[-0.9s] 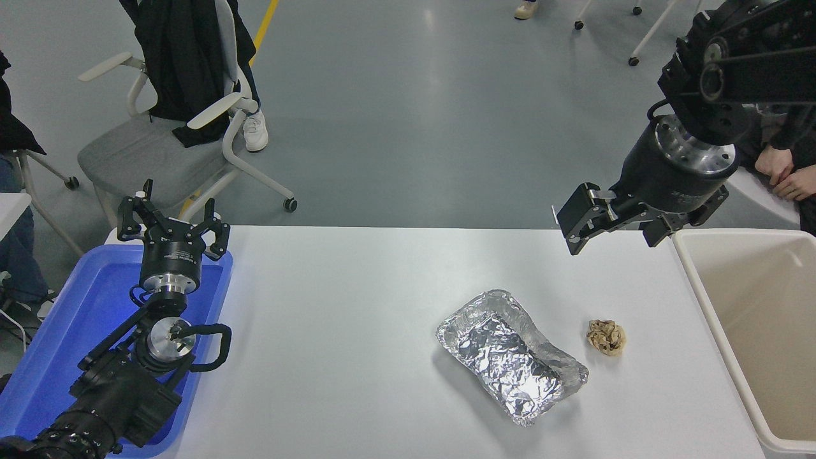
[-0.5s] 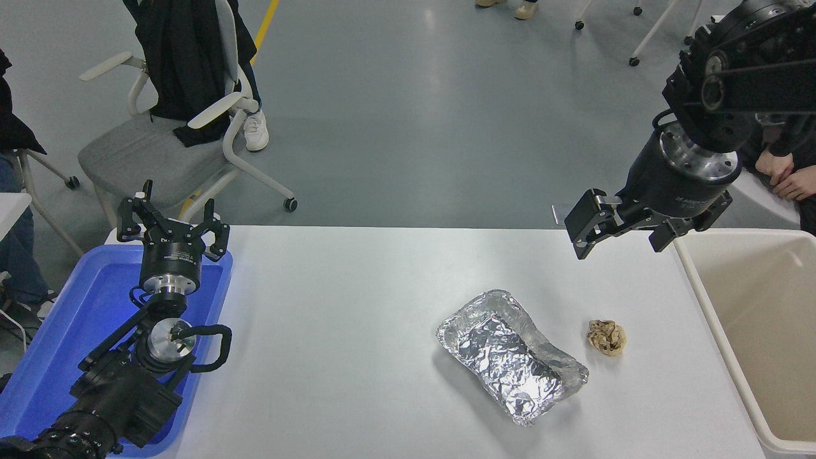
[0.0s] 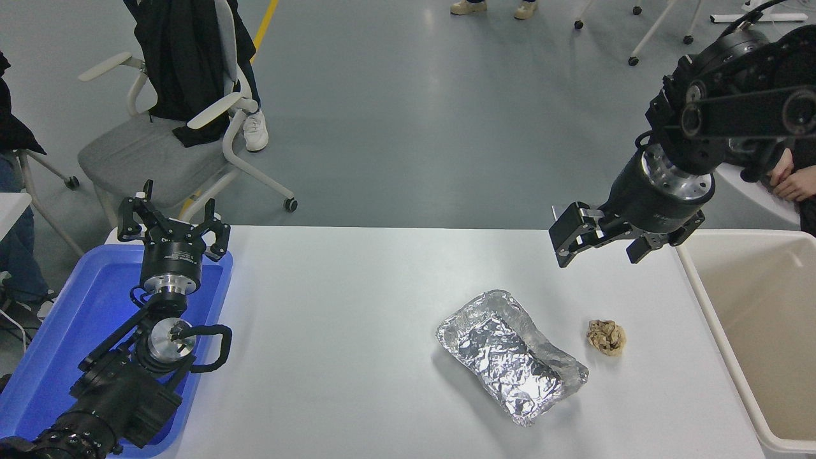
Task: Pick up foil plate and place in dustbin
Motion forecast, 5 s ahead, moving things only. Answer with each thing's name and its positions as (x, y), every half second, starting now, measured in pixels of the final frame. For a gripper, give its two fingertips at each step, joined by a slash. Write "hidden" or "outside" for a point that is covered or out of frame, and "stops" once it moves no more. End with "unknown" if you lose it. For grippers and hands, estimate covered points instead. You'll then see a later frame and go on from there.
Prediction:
crumpled foil plate: (511, 356) (511, 356) (511, 356) (511, 356) (511, 356) (511, 356) (512, 353) (551, 324) (607, 275) (673, 237) (808, 215)
robot's right gripper: (567, 258)/(633, 255) (531, 281)/(584, 269) (520, 316)/(567, 303) (528, 333)/(572, 318) (525, 341)/(567, 326) (527, 341)/(531, 340) (527, 336)/(527, 336) (580, 294)/(580, 294) (648, 227)/(648, 227) (689, 212)/(689, 212) outside

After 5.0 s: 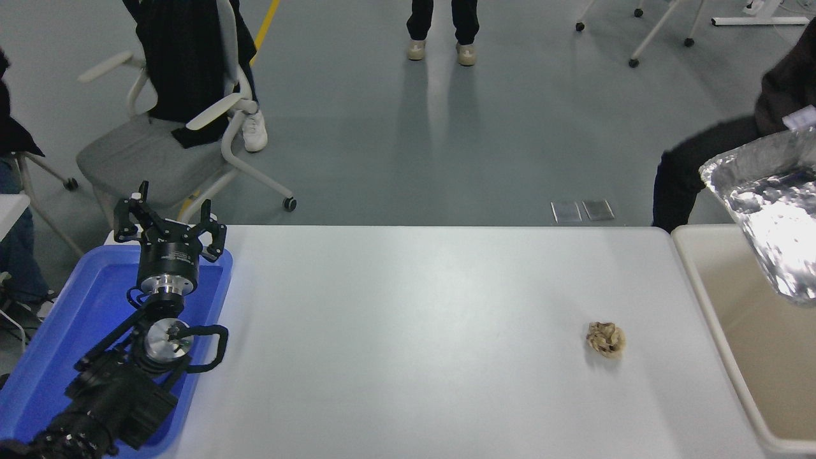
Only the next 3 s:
crumpled foil plate: (808, 214) (815, 251) (811, 297) hidden hidden hidden hidden
robot's right gripper: outside outside outside (808, 295)/outside (724, 259)/(782, 272) (620, 244)/(676, 250) (519, 251)/(584, 247)

